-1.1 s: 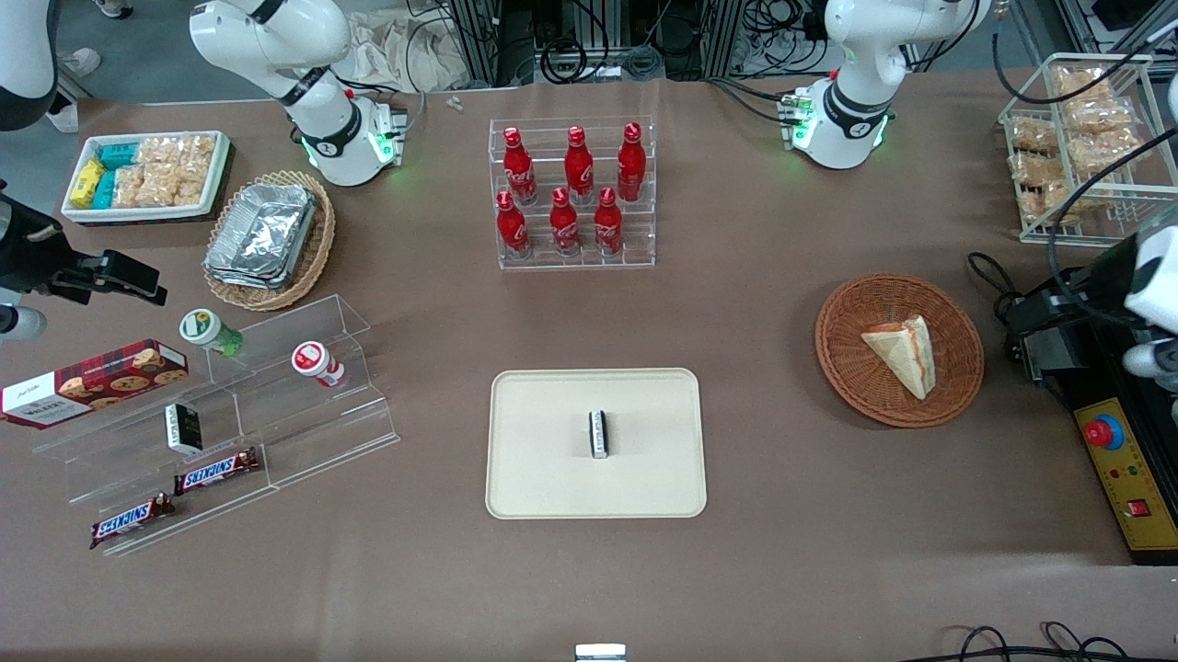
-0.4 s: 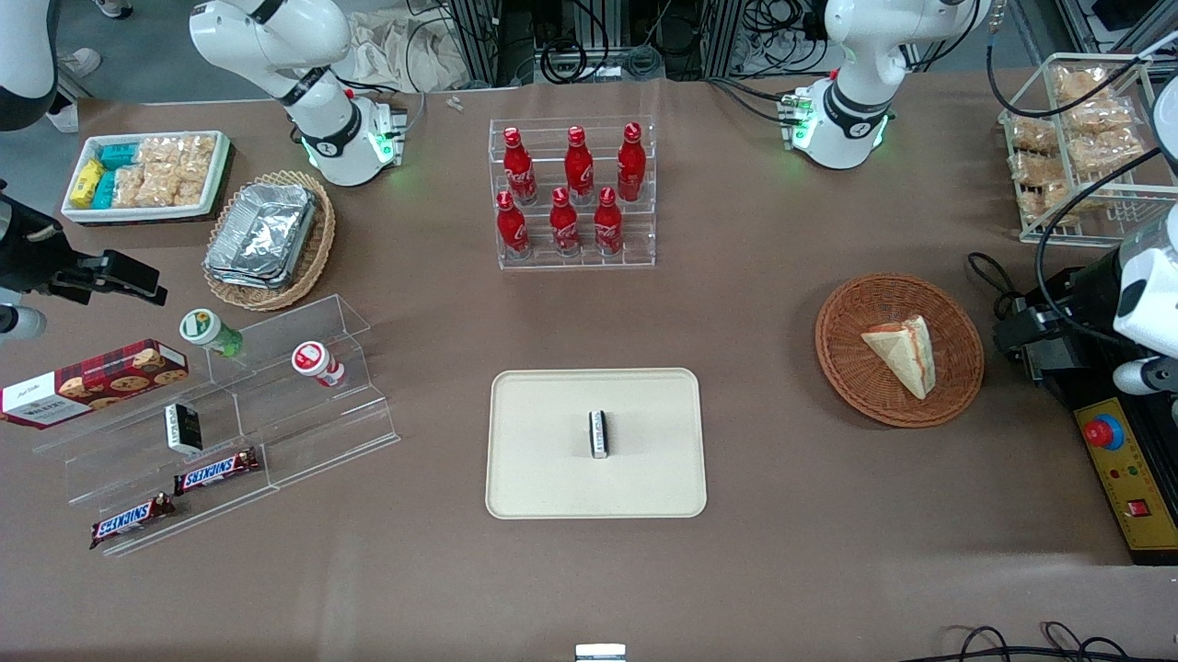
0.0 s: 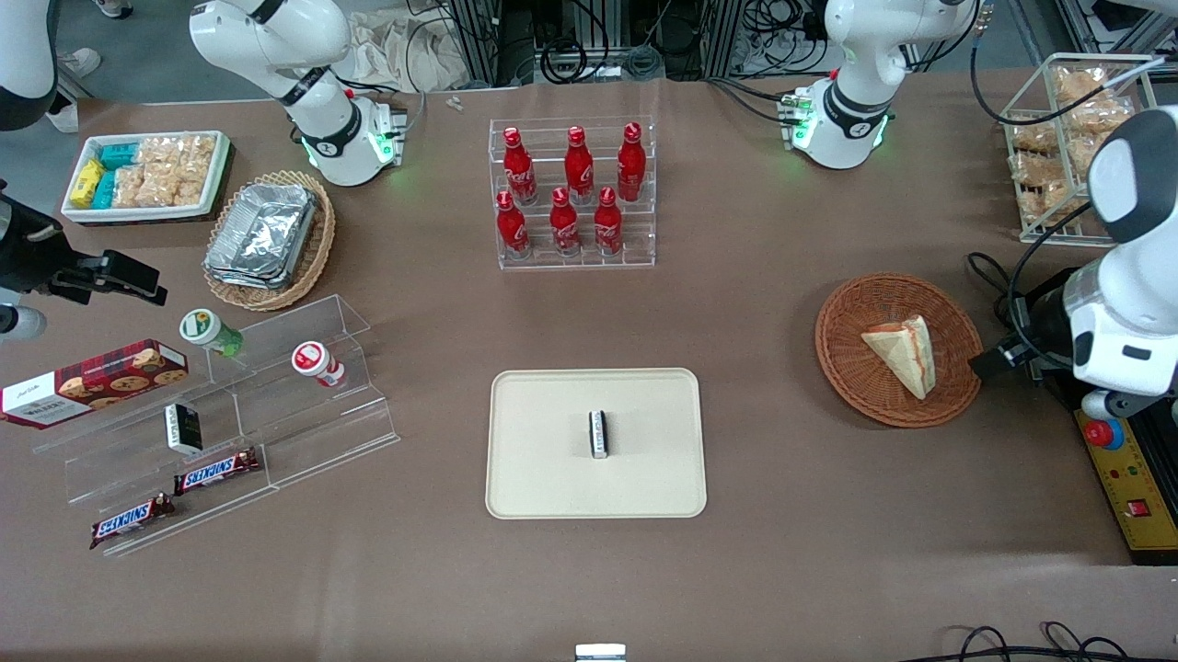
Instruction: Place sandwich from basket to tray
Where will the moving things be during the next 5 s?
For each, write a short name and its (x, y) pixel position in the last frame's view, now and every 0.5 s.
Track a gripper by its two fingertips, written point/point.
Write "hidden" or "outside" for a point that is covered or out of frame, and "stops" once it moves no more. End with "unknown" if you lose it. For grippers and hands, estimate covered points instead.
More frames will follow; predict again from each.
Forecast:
triangular sandwich: (902, 353) (902, 353) (902, 353) (902, 353) (902, 353) (902, 353) (921, 344) (945, 332) (941, 333) (823, 360) (755, 386)
gripper: (976, 369)/(1032, 337) (943, 374)/(983, 335) (911, 355)/(942, 317) (910, 349)/(939, 311) (905, 346)/(931, 310) (905, 343)/(919, 318) (913, 335)/(918, 326) (1002, 296)/(1009, 289) (970, 302)/(979, 297) (807, 329)/(818, 326) (733, 375)/(742, 373)

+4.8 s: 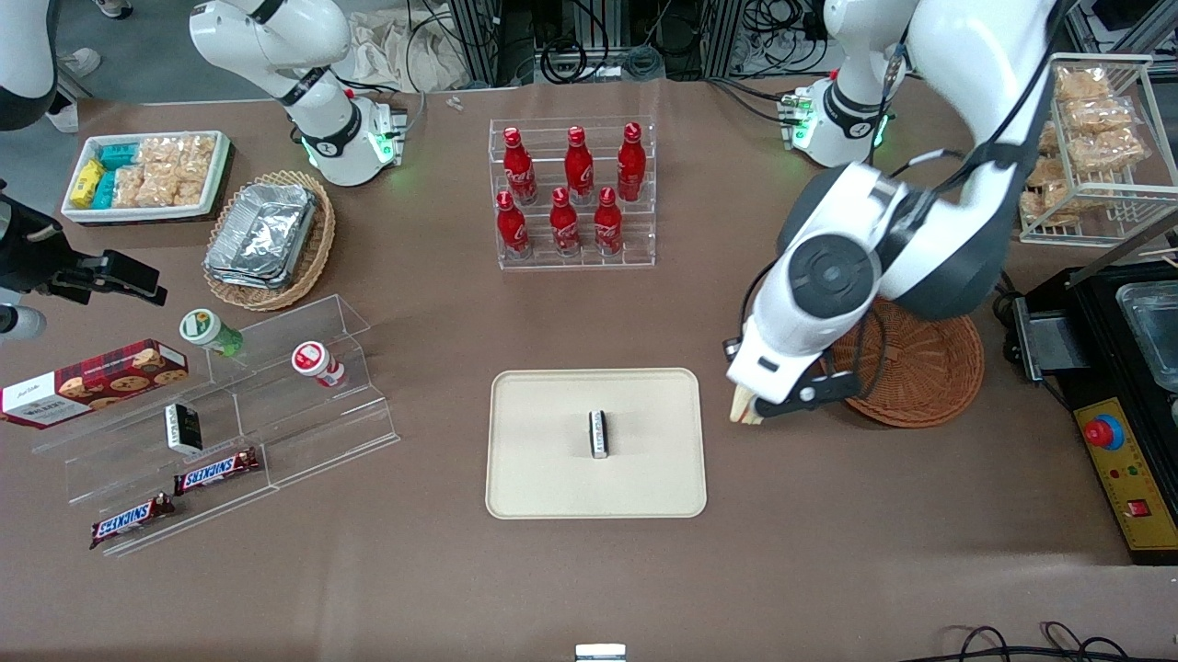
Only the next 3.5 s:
triangular sandwich: (755, 386) hidden (685, 438) (682, 437) stops
gripper: (760, 354)/(770, 352) (712, 387)/(720, 384) (694, 407)/(702, 404) (685, 416)/(693, 413) (669, 416)/(688, 410) (654, 426)/(703, 409) (711, 427)/(766, 404) (870, 387)/(934, 366)

